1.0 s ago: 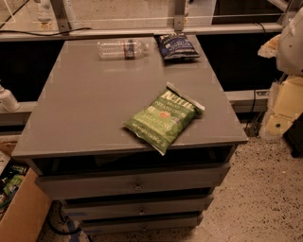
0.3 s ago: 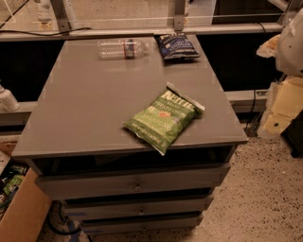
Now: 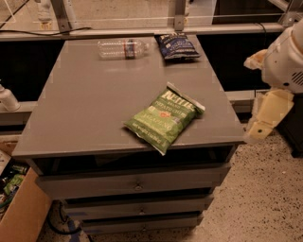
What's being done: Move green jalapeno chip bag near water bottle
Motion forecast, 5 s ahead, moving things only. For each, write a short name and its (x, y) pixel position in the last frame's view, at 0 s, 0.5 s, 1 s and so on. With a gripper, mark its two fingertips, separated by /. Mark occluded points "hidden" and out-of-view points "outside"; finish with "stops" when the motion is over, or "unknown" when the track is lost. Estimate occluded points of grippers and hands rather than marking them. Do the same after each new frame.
green jalapeno chip bag: (164, 118) (164, 118) (164, 118) (164, 118) (160, 117) (156, 111) (158, 93) (159, 82) (160, 83) (154, 68) (153, 55)
robot gripper with yellow fingers: (252, 140)/(245, 64) (221, 140)/(218, 72) (197, 135)/(199, 74) (183, 134)/(188, 83) (176, 127)/(179, 97) (173, 111)/(172, 98) (174, 83)/(173, 75) (174, 64)/(173, 60) (174, 66)/(173, 61) (168, 53)/(168, 49) (165, 41)/(165, 36)

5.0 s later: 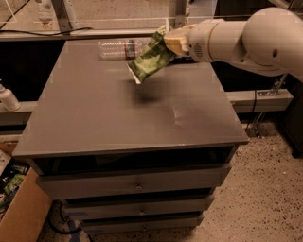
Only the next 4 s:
robot gripper with yellow fingers: (165, 41)/(165, 36) (164, 37)/(164, 33) (165, 38)/(165, 35) (167, 44)/(167, 39) (169, 48)/(169, 43) (166, 54)/(171, 44) (153, 65)/(171, 42) (160, 70)/(181, 39) (176, 76)/(203, 35)

